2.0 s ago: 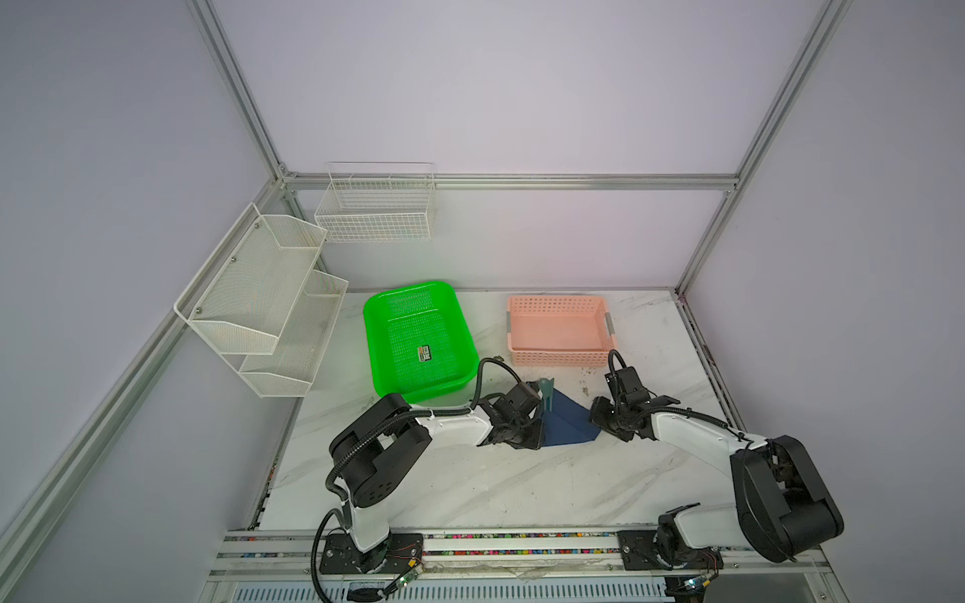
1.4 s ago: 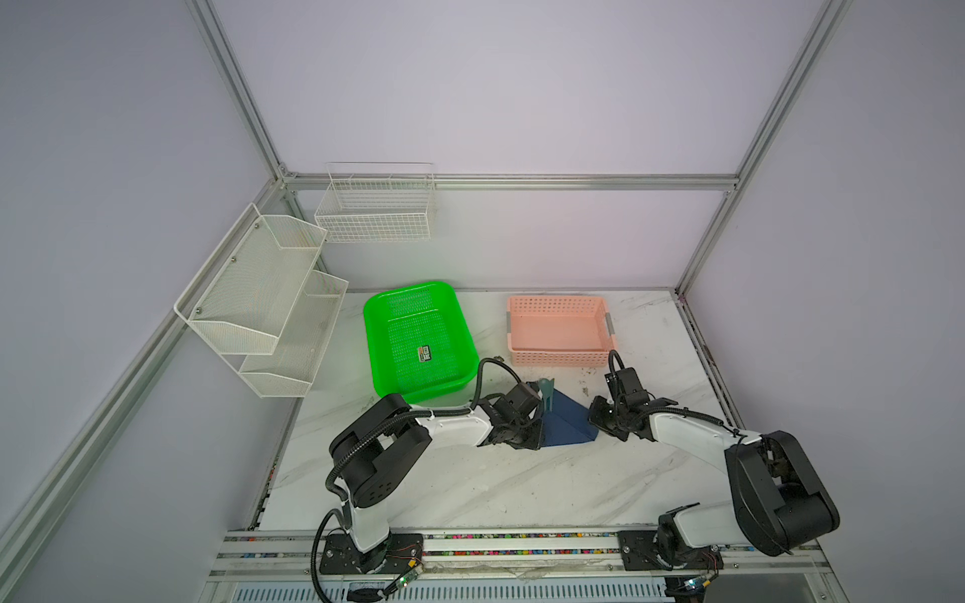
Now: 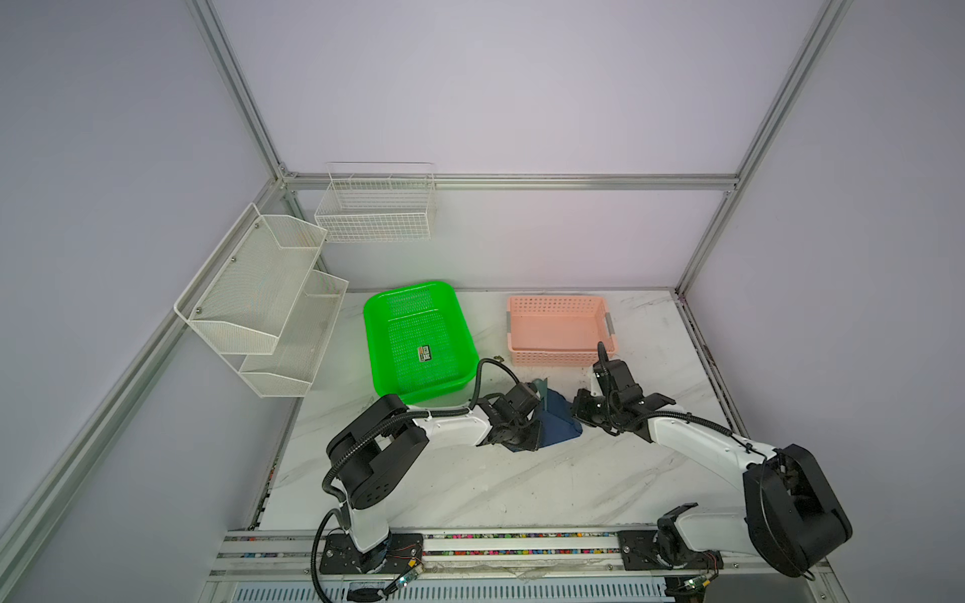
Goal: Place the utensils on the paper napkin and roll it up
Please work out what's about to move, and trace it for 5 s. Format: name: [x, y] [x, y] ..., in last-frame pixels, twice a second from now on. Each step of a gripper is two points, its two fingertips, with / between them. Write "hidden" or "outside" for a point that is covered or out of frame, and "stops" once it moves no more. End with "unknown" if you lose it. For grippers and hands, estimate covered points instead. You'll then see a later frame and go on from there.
dark blue paper napkin: [547, 419] [543, 421] [538, 422] [536, 424] [535, 425] [535, 425] [533, 425] [530, 423] [524, 421] [518, 420] [514, 419]
robot's left gripper: [531, 440]/[539, 442] [524, 441]/[534, 443] [515, 442]/[525, 444] [541, 432]/[551, 435] [549, 441]/[558, 442] [543, 439]/[551, 440] [542, 440]/[550, 441] [541, 439]/[549, 440] [528, 421]/[536, 421] [510, 421]/[518, 420] [507, 424]/[515, 423]
robot's right gripper: [568, 409]/[570, 410] [570, 410]/[572, 411] [573, 414]/[575, 415] [574, 419]/[576, 420] [574, 420]/[576, 420] [574, 417]/[576, 418] [571, 412]/[572, 413] [560, 406]/[561, 406] [554, 409]/[555, 409] [547, 408]/[548, 408] [539, 406]/[540, 406]

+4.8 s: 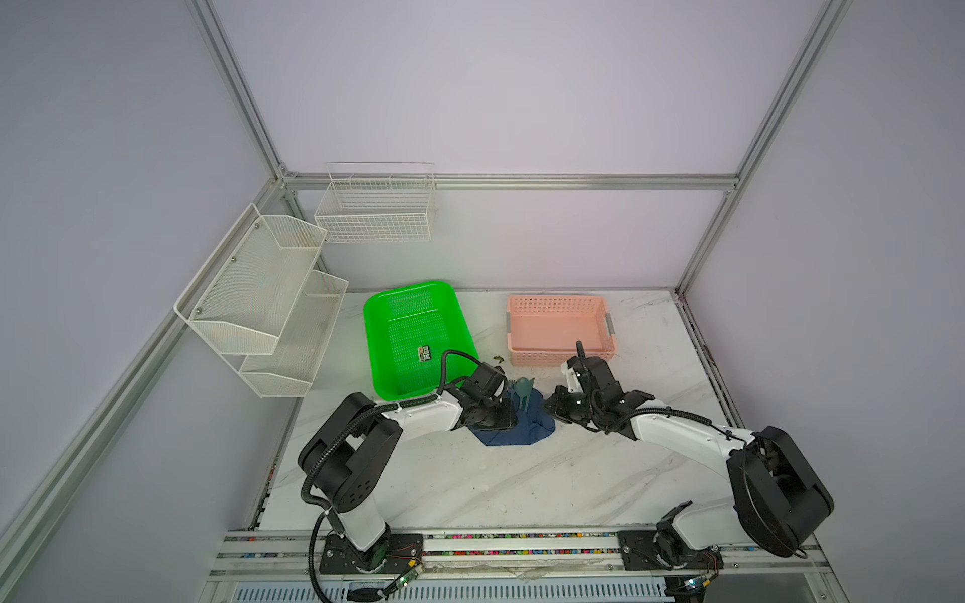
dark blue paper napkin: [516, 419] [512, 418] [508, 418] [505, 419] [504, 420] [497, 424] [490, 428] stops
teal plastic utensils: [520, 403] [519, 403] [516, 403] [514, 403] [512, 403] [503, 407] [495, 410] stops
robot's left gripper: [510, 422]/[518, 421] [507, 425]/[514, 425] [507, 425]/[515, 424] [504, 427]/[514, 426] [496, 419]/[510, 417] [482, 417]/[495, 412] [485, 411]/[498, 406] [486, 414]/[496, 411] [481, 420]/[493, 417] [479, 423]/[494, 420] [485, 427]/[499, 423]
robot's right gripper: [542, 406]/[543, 407] [532, 404]/[533, 404] [515, 406]/[517, 406] [509, 410]/[510, 410] [506, 413]/[507, 413] [497, 416]/[498, 417] [491, 426]/[492, 427] [486, 425]/[487, 426] [486, 427]/[487, 428] [488, 430]/[489, 430] [491, 436]/[492, 436]

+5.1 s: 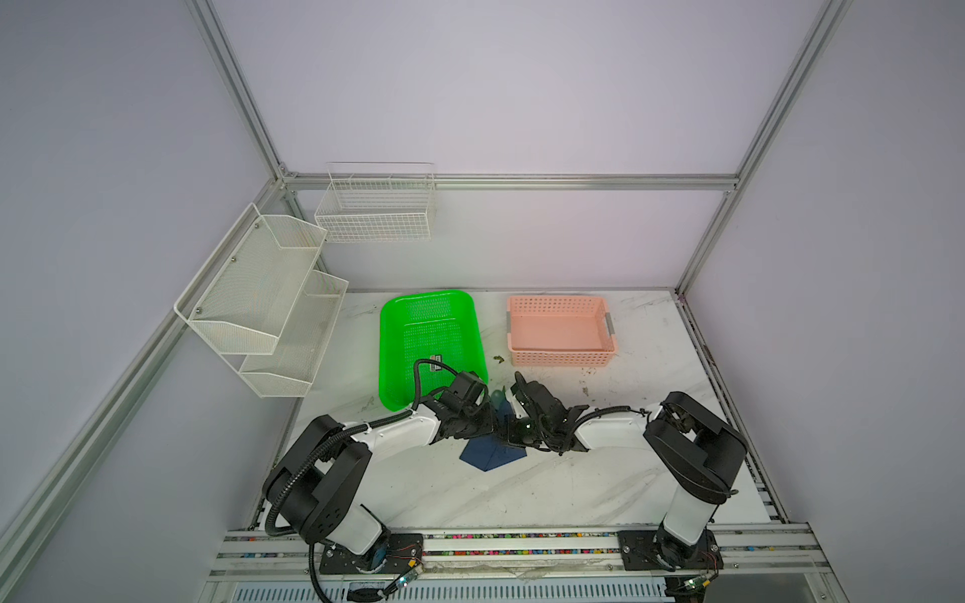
robot's left gripper: [487, 428]/[501, 425] [464, 423]/[483, 418] [415, 394]/[433, 385] [475, 411]/[491, 406] [486, 423]/[500, 419] [491, 426]/[501, 423] [484, 431]/[499, 426] [488, 432]/[494, 431] stops
robot's right gripper: [493, 437]/[494, 437] [495, 434]/[496, 434] [496, 432]/[497, 432] [495, 432]/[495, 432] [491, 439]/[492, 439] [490, 442]/[490, 442] [488, 442]/[489, 442] [487, 442]/[488, 442] [484, 444]/[494, 444] [500, 414]/[509, 415] [502, 426]/[515, 425]

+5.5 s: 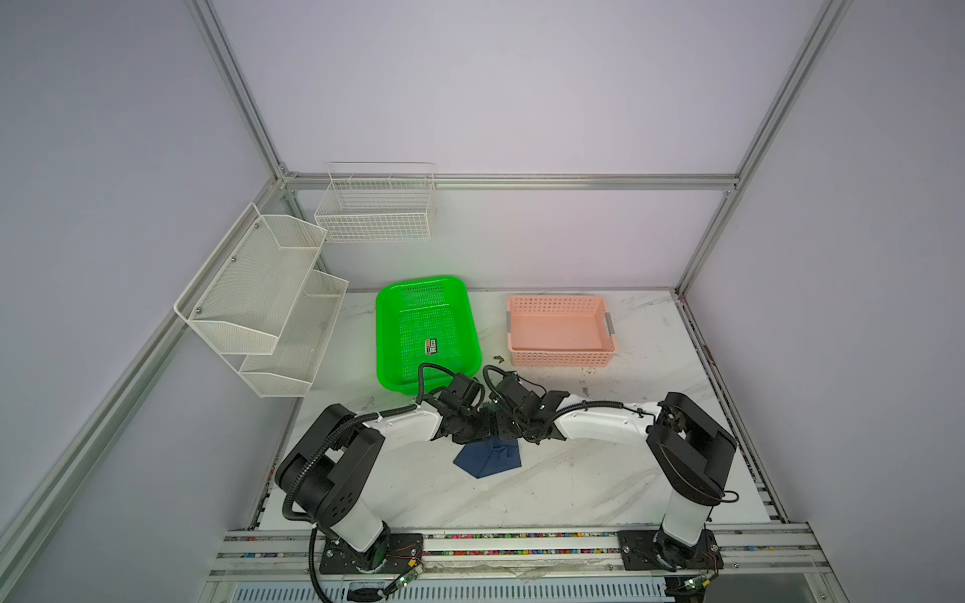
robot's left gripper: [493, 434]/[493, 433] [490, 437]/[490, 437] [487, 438]/[488, 438] [486, 437]/[487, 437] [481, 438]/[486, 437] [474, 445]/[483, 443] [469, 443]/[480, 440] [472, 454]/[473, 454] stops

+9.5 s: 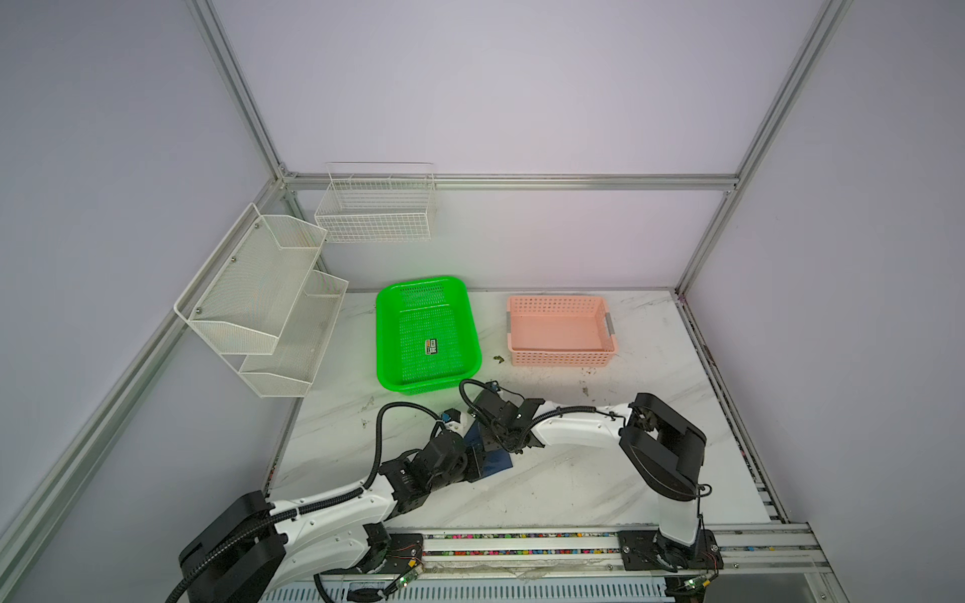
robot's left gripper: [487, 455]/[488, 455] [485, 456]/[485, 455] [479, 463]/[480, 463] [479, 463]/[479, 463] [478, 464]/[479, 463] [471, 465]/[472, 465] [480, 452]/[484, 451] [477, 471]/[479, 470] [478, 470]/[479, 470] [479, 469]/[481, 469] [470, 473]/[471, 472]
robot's right gripper: [488, 436]/[496, 433] [482, 436]/[497, 433] [487, 433]/[504, 429] [499, 454]/[500, 454] [488, 462]/[489, 462] [486, 470]/[487, 470] [485, 470]/[486, 470] [485, 470]/[486, 470] [487, 457]/[490, 456] [476, 437]/[479, 437] [480, 433]/[482, 433]

